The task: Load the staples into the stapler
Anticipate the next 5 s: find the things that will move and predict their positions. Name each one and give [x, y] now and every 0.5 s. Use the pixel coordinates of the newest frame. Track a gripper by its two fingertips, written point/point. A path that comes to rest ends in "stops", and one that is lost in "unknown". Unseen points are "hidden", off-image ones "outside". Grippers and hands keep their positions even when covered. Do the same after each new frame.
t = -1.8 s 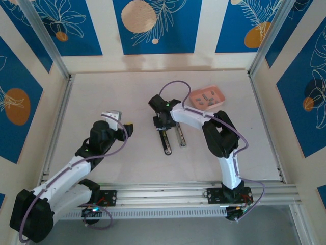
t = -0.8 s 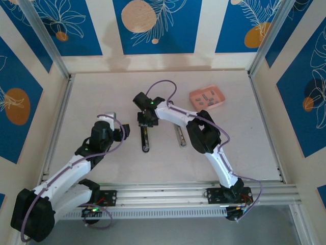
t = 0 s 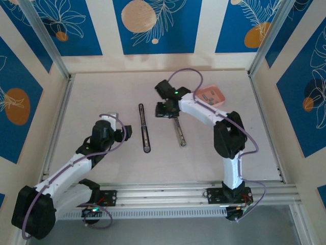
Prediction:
grey stapler: [177, 124] [177, 124] [177, 124] [168, 124] [160, 125] [158, 126] stops
pink tray: [207, 98] [207, 98] [207, 98] [207, 98] [207, 98] [207, 98] [207, 98] [207, 98] [207, 98] [206, 100] [201, 106]
staple strip: [211, 100] [211, 100] [211, 100] [211, 100] [211, 100] [211, 100] hidden hidden [211, 100] [210, 101] [206, 107]
robot's right gripper: [159, 115]/[167, 115] [174, 122]/[182, 121] [175, 123]/[179, 123] [165, 122]/[168, 122] [155, 122]/[158, 122] [156, 125]/[159, 125] [163, 116]/[172, 116] [191, 102]/[202, 103] [186, 101]/[196, 101] [183, 107]/[193, 107] [180, 114]/[190, 115]

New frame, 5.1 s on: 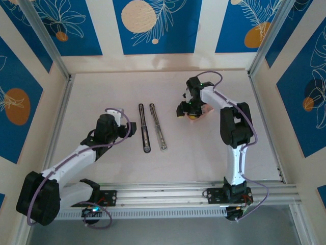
pink tray: [200, 107] [197, 113] [193, 119] [195, 126] stops
staple strip: [205, 109] [201, 115] [198, 121] [201, 128] [202, 131] stops
robot's right gripper: [180, 117]/[189, 117] [178, 128]/[184, 129] [178, 130]/[181, 131] [178, 131]/[179, 131] [178, 128]/[183, 129] [196, 123]/[202, 124] [194, 121]/[199, 122] stops

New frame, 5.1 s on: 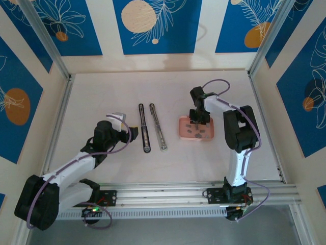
pink tray: [196, 128] [196, 128] [196, 128] [196, 128] [197, 124] [198, 119] [199, 115] stops
staple strip: [197, 127] [197, 127] hidden hidden hidden hidden hidden [186, 151] stops
staple strip: [202, 131] [202, 131] [202, 131] hidden hidden hidden [203, 119] hidden hidden hidden hidden
robot's right gripper: [194, 123]/[199, 123] [196, 123]/[199, 124] [194, 119]/[196, 119] [185, 145]/[187, 145] [193, 143]/[195, 143] [197, 128]/[199, 128] [186, 140]/[188, 140] [184, 149]/[189, 148] [183, 144]/[189, 144] [185, 147]/[190, 146] [184, 148]/[188, 148]

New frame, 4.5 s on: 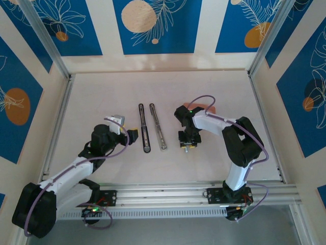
staple strip: [186, 150] [186, 148] [186, 147] hidden hidden hidden hidden hidden hidden hidden [164, 143]
robot's left gripper: [125, 125]/[137, 129] [125, 125]/[137, 129] [125, 125]/[137, 129] [124, 127]/[136, 131] [124, 126]/[136, 130] [124, 126]/[136, 130] [124, 126]/[136, 130] [124, 126]/[136, 130] [124, 126]/[136, 130] [124, 126]/[136, 130] [128, 114]/[141, 118]
robot's right gripper: [184, 147]/[190, 146] [184, 148]/[188, 148] [185, 148]/[188, 148] [173, 135]/[176, 134] [161, 139]/[163, 138] [162, 140]/[164, 139] [162, 140]/[165, 140] [164, 143]/[166, 142] [163, 144]/[168, 143] [166, 139]/[171, 137] [189, 116]/[196, 116]

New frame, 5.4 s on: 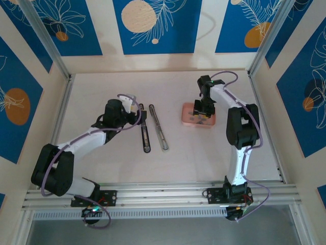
staple strip: [203, 119] [202, 118] [201, 117] hidden hidden hidden hidden hidden [180, 151] stops
robot's left gripper: [132, 108]/[145, 111] [134, 108]/[146, 111] [134, 108]/[146, 111] [134, 108]/[146, 111] [130, 109]/[143, 112] [128, 123]/[139, 127] [130, 127]/[141, 131] [132, 129]/[142, 135] [131, 130]/[141, 135] stops
robot's right gripper: [197, 116]/[203, 117] [197, 116]/[202, 117] [198, 117]/[201, 117] [198, 115]/[201, 116] [191, 110]/[193, 111] [180, 139]/[183, 138] [181, 149]/[183, 149] [178, 151]/[183, 150] [178, 147]/[184, 147] [178, 150]/[183, 149] [179, 151]/[182, 151]

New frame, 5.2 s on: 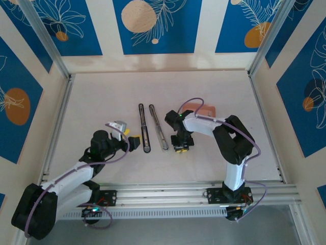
robot's left gripper: [130, 130]/[140, 136] [119, 133]/[132, 135] [109, 137]/[123, 136] stops
robot's right gripper: [180, 151]/[182, 150] [162, 139]/[164, 139] [144, 143]/[146, 142] stops

